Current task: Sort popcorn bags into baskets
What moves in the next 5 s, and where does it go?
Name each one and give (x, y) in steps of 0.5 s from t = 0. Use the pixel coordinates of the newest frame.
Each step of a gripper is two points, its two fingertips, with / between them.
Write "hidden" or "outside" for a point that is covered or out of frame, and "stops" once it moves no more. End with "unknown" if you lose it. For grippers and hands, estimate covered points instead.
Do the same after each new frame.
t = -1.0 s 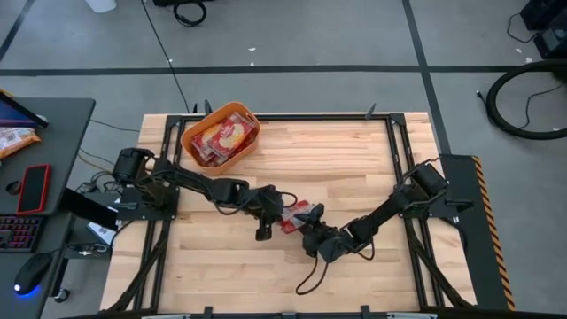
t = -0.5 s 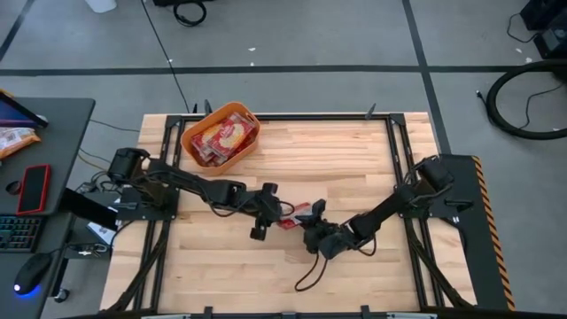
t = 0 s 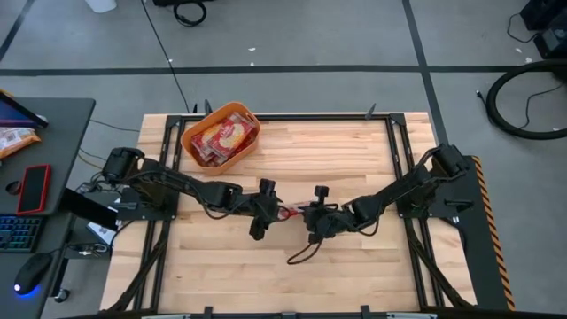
red popcorn bag: (291, 211) (291, 212) (289, 202) (268, 171) (250, 147) (234, 134) (221, 127) (208, 123) (216, 124) (222, 129) (225, 131)
robot's left gripper: (283, 203)/(280, 219) (283, 206)/(282, 216) (278, 201)/(278, 202) (262, 174)/(263, 175) (235, 148)/(236, 149) (229, 143)/(229, 144) (217, 135)/(218, 136) (206, 131)/(209, 131) (200, 125)/(208, 128) (200, 117)/(207, 121) (205, 128)/(209, 134)
robot's right gripper: (298, 211)/(298, 209) (291, 212)/(292, 210) (296, 201)/(299, 193) (309, 195)/(313, 186) (305, 197)/(308, 188) (306, 184)/(309, 176) (306, 188)/(308, 180) (306, 189)/(308, 181) (305, 189)/(308, 181) (310, 188)/(312, 180) (329, 176)/(331, 169)

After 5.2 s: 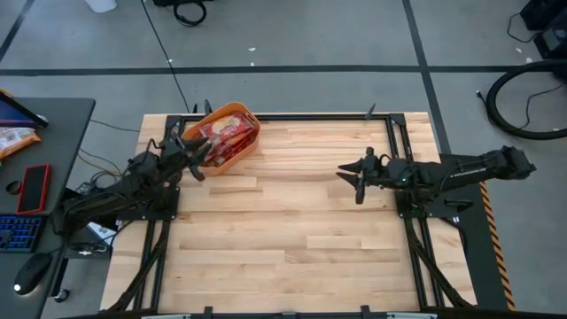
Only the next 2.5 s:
robot's left gripper: (209, 137)/(212, 142) (210, 145)/(212, 151) (211, 153)/(213, 157) stops
robot's right gripper: (335, 173)/(337, 167) (350, 160)/(352, 155) (356, 157)/(358, 153) (358, 153)/(361, 149) stops

